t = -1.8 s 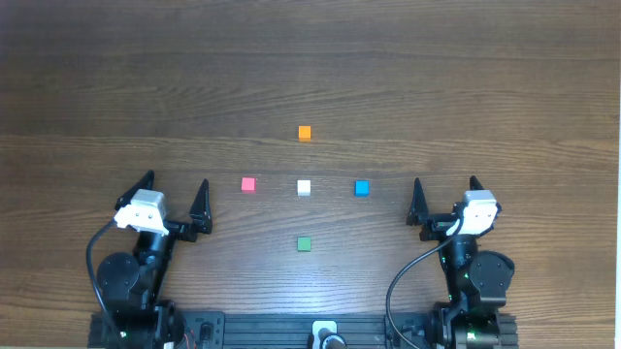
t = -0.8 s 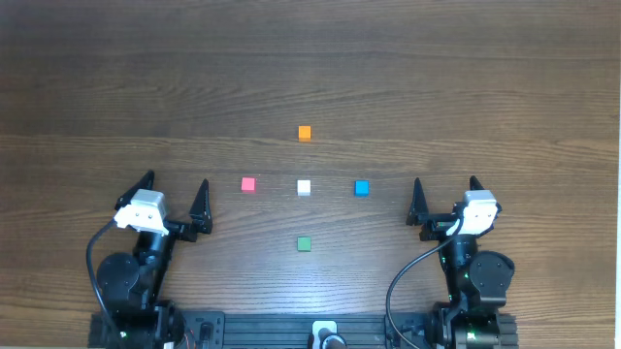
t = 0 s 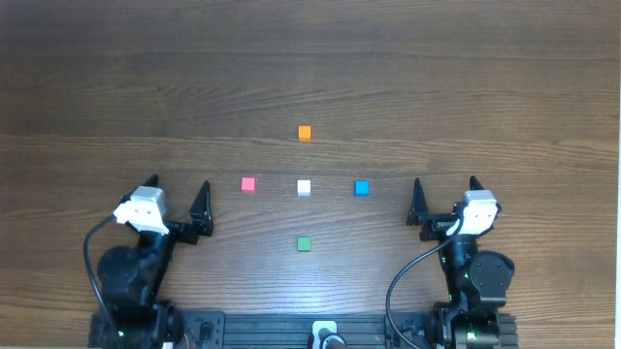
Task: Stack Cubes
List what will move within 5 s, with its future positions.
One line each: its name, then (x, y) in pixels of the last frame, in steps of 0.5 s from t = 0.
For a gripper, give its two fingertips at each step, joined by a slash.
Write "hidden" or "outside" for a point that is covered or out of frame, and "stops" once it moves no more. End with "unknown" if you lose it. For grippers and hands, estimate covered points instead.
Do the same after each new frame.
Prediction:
robot's left gripper: (158, 178)/(206, 184) (185, 161)/(229, 163) (224, 177)/(267, 176) (235, 184)/(271, 183) (233, 188)/(263, 188) (237, 187)/(260, 188) (242, 186)/(257, 187) (244, 187)/(252, 187) (288, 154)/(297, 153) (304, 178)/(313, 177) (300, 184)/(309, 183)

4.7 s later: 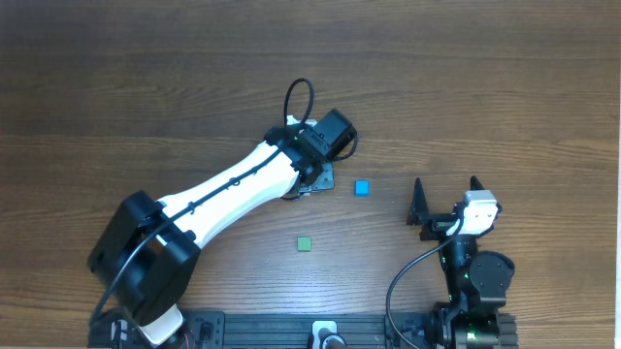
robot's left gripper: (303, 179)/(312, 179) (300, 185)/(309, 184) (300, 186)/(309, 185) (302, 185)/(310, 185) (301, 186)/(310, 185) (301, 186)/(310, 185) (301, 186)/(310, 185) (300, 186)/(312, 186) (299, 186)/(311, 186) (296, 186)/(313, 185) (300, 161)/(322, 159)

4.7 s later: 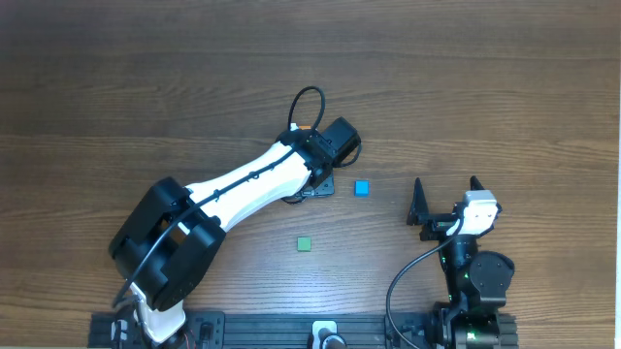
robot's left gripper: (294, 186)/(315, 185) (300, 125)/(323, 122) (292, 129)/(314, 126) (295, 131)/(316, 128) (297, 133)/(315, 131) (304, 135)/(312, 134) (306, 133)/(316, 132) (308, 175)/(317, 174) (303, 180)/(313, 179) stops

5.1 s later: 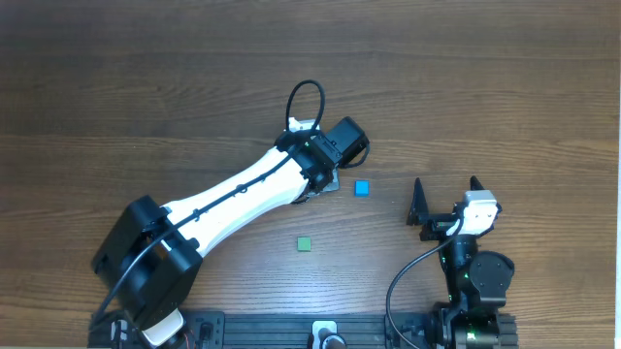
robot's left gripper: (303, 178)/(312, 177) (301, 178)/(311, 177) (299, 181)/(308, 180) (300, 181)/(310, 179) (300, 181)/(309, 179) (301, 181)/(310, 180) (299, 181)/(311, 180) (297, 182)/(314, 179) (280, 163)/(324, 154) (170, 79)/(217, 55) (95, 124)/(150, 108)

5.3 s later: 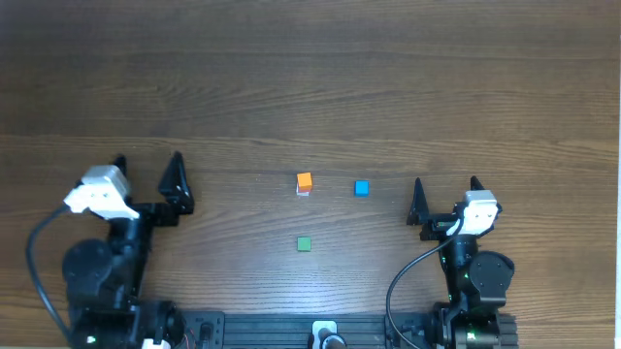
robot's left gripper: (124, 155)/(177, 153) (135, 161)/(188, 166) (142, 170)/(195, 175) (147, 173)/(199, 180) stops
robot's right gripper: (419, 180)/(470, 178) (419, 180)/(470, 178) (419, 180)/(470, 178) (419, 180)/(470, 178) (419, 180)/(470, 178) (419, 176)/(467, 175) (362, 191)/(398, 174) (311, 231)/(351, 219) (290, 244)/(336, 238) (289, 248)/(335, 244) (288, 248)/(332, 245)

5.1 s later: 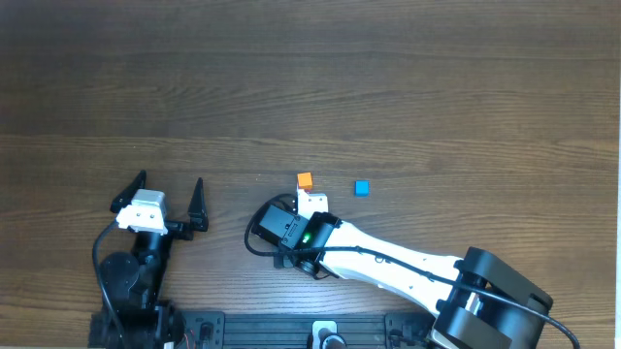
robot's right gripper: (287, 248)/(330, 245) (287, 249)/(329, 249) (287, 247)/(324, 247) (292, 245)/(316, 246) (292, 247)/(312, 246) (295, 248)/(311, 247) (295, 246)/(307, 246) (298, 246)/(305, 246) (306, 232)/(313, 232) (295, 180)/(302, 180) (299, 176)/(305, 176)

